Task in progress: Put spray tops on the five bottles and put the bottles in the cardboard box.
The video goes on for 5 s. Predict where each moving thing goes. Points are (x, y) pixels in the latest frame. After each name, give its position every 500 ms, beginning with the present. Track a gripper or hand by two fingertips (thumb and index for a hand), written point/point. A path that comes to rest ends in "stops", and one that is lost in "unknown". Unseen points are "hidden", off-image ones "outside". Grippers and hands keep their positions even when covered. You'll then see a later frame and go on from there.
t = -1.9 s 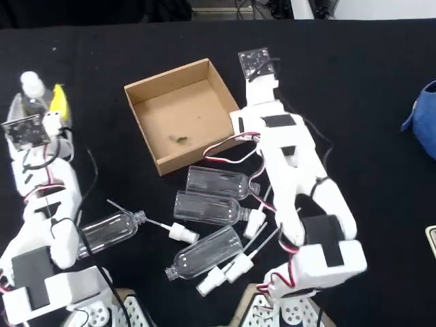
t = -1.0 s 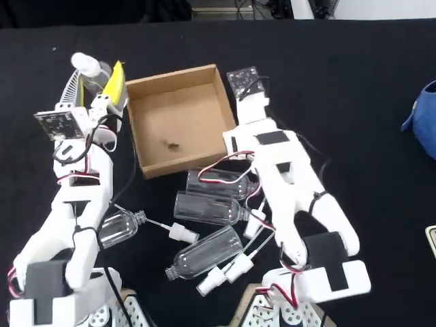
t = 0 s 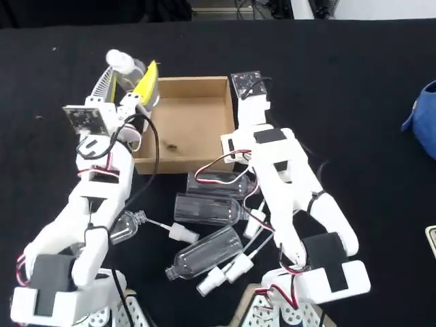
clear bottle with spray top: (131, 74) (138, 76) (143, 85) (144, 100) (142, 113) (141, 122) (142, 110) (145, 92) (142, 92) (142, 88) (144, 88)
left gripper: (113, 65)/(155, 61) (122, 65)/(159, 62) (129, 72)/(163, 71) (130, 89)/(163, 87) (128, 102)/(162, 101) (126, 108)/(162, 107) (127, 94)/(162, 94) (131, 77)/(165, 78) (129, 76)/(162, 76) (131, 73)/(163, 74) (126, 73)/(167, 76)
human hand: outside outside (147, 317)/(134, 313) outside outside outside outside (129, 317)/(116, 314) (127, 314)/(129, 325) (125, 309)/(128, 322) (121, 307)/(126, 322)

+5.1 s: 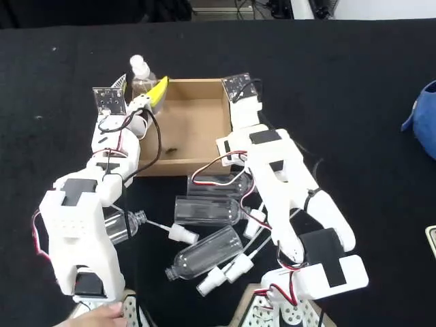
clear plastic bottle: (108, 232) (108, 232) (108, 232) (108, 232) (108, 232) (108, 232) (109, 232) (111, 231) (114, 230) (100, 220) (40, 226)
left gripper: (125, 74)/(168, 76) (122, 71)/(165, 74) (117, 83)/(163, 86) (112, 106)/(160, 109) (82, 137)/(136, 136) (71, 184)/(119, 185) (96, 219)/(120, 244) (100, 220)/(123, 244) (105, 221)/(125, 244) (90, 212)/(110, 236) (30, 223)/(58, 239)
right gripper: (234, 136)/(243, 134) (234, 136)/(243, 134) (234, 136)/(243, 134) (234, 130)/(244, 128) (241, 122)/(251, 119) (250, 125)/(260, 121) (258, 129)/(268, 125) (265, 128)/(275, 125) (272, 127)/(282, 124) (272, 128)/(282, 125) (255, 139)/(265, 134)
human hand: (121, 307)/(126, 322) (111, 319)/(115, 326) outside outside outside outside outside outside outside outside outside

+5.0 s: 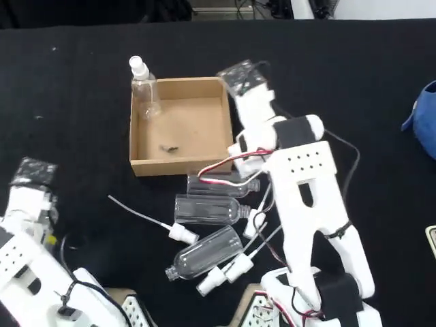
clear plastic bottle: (35, 226) (30, 232) (25, 237) (24, 237) (24, 236) (21, 236) (9, 238) (1, 238) hidden hidden hidden
white spray top with tube: (165, 225) (165, 225) (165, 225) (165, 225) (165, 225) (165, 225) (164, 226) (162, 227) (160, 229) (157, 232) (157, 232)
left gripper: (26, 223)/(54, 239) (20, 223)/(52, 243) (15, 223)/(50, 247) (17, 221)/(52, 243) (20, 220)/(54, 239) (19, 218)/(53, 236) (7, 220)/(39, 236) (0, 221)/(29, 236) (0, 223)/(27, 238) stops
right gripper: (253, 140)/(264, 134) (225, 167)/(238, 158) (198, 195)/(211, 181) (192, 203)/(206, 188) (187, 211)/(200, 195) (179, 220)/(192, 202) (163, 228)/(173, 210) (153, 234)/(162, 216) (154, 235)/(162, 219) (156, 237)/(162, 222) (161, 238)/(165, 228)

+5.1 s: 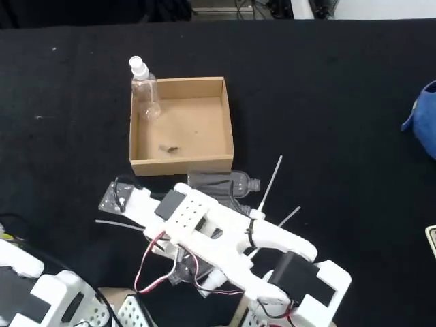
clear plastic bottle: hidden hidden (29, 226) (39, 222) (57, 216) (75, 209) (78, 208) stops
white spray top with tube: (157, 232) (158, 230) hidden hidden hidden (360, 181) (360, 182) (359, 181) (356, 181) (371, 184) (369, 185)
left gripper: (0, 225)/(25, 240) (0, 225)/(25, 240) (20, 215)/(50, 229) (36, 206)/(69, 216) (48, 197)/(82, 200) (60, 188)/(95, 185) (63, 186)/(97, 182) stops
right gripper: (162, 238)/(166, 229) (163, 236)/(167, 228) (231, 185)/(237, 179) (277, 169)/(284, 163) (310, 177)/(315, 169) (342, 184)/(345, 175) (347, 189)/(348, 178) (347, 189)/(348, 178) (346, 187)/(347, 176) (354, 177)/(361, 169) (355, 177)/(362, 169)

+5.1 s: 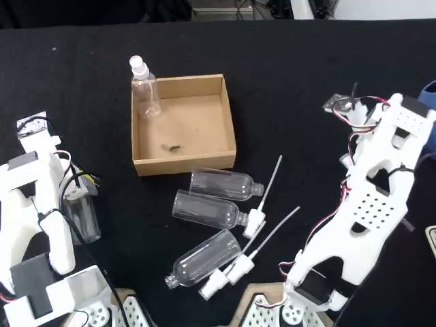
clear plastic bottle: (79, 209) (79, 209) (79, 209) (79, 210) (74, 203) (77, 183) (103, 166) (129, 150) (137, 150) (146, 150) (146, 150)
white spray top with tube: (368, 185) (366, 183) hidden hidden hidden (357, 85) (297, 66) (238, 48) (192, 45) (166, 58) (159, 69)
left gripper: (63, 187)/(98, 183) (63, 187)/(98, 183) (63, 187)/(98, 183) (64, 189)/(99, 185) (57, 180)/(93, 176) (57, 159)/(94, 155) (85, 146)/(124, 148) (112, 132)/(153, 140) (121, 130)/(161, 137) (131, 127)/(170, 135) (131, 127)/(170, 135)
right gripper: (354, 177)/(362, 170) (353, 175)/(361, 168) (360, 164)/(369, 160) (364, 155)/(374, 154) (375, 114)/(387, 114) (364, 61)/(381, 62) (298, 44)/(320, 46) (233, 27)/(260, 30) (184, 18)/(219, 15) (154, 31)/(187, 23) (146, 48)/(178, 36)

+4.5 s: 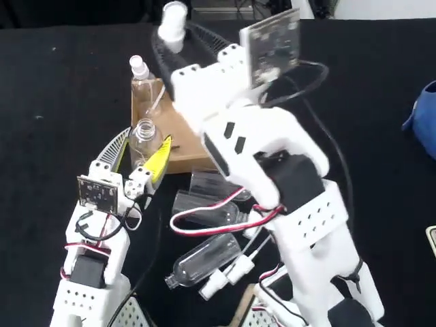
clear plastic bottle: (146, 150) (146, 150) (146, 150) (146, 150) (146, 151) (146, 151) (147, 151) (147, 151) (144, 144) (142, 131) (142, 119)
white spray top with tube: (166, 58) (159, 69) (151, 82) (139, 99) (139, 117) (142, 125) (144, 133) (145, 136) (141, 131) (139, 117) (139, 104)
left gripper: (131, 127)/(170, 135) (131, 127)/(170, 135) (131, 127)/(170, 135) (131, 127)/(170, 135) (129, 129)/(169, 137) (131, 128)/(170, 136) (132, 127)/(171, 136) (132, 127)/(171, 136) (126, 121)/(169, 127) (124, 108)/(167, 114) (126, 97)/(166, 104)
right gripper: (154, 31)/(187, 23) (146, 48)/(178, 36) (136, 65)/(166, 50) (119, 84)/(147, 65) (121, 106)/(143, 85) (159, 105)/(171, 82) (197, 104)/(199, 78) (246, 101)/(268, 99) (249, 119)/(274, 123) (248, 123)/(272, 128) (248, 123)/(272, 129)

